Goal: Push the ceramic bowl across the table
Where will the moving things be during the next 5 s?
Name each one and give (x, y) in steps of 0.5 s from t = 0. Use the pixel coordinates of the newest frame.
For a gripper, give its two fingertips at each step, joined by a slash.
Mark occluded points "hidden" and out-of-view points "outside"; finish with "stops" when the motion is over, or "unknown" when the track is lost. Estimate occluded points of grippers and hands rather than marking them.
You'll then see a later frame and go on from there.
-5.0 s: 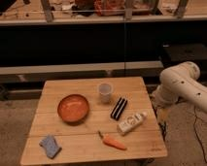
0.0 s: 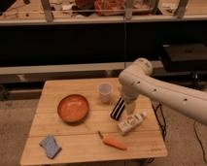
robot's right gripper: (128, 111)/(118, 90) (125, 110)/(115, 89) (122, 109)/(112, 89) (119, 109)/(108, 88) (115, 108)/(104, 88) (112, 108)/(101, 88) (108, 108)/(97, 89) (104, 107)/(93, 89) (101, 107)/(90, 90) (97, 107)/(86, 90) (95, 106)/(83, 90)

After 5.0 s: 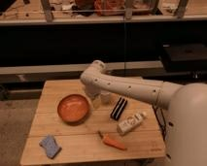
robot's right gripper: (95, 106)/(83, 90) (92, 106)/(81, 89) (90, 104)/(81, 92) (88, 97)/(86, 95) (87, 97)/(86, 95) (87, 96)/(86, 95) (86, 96)/(86, 95) (86, 95)/(85, 94) stops

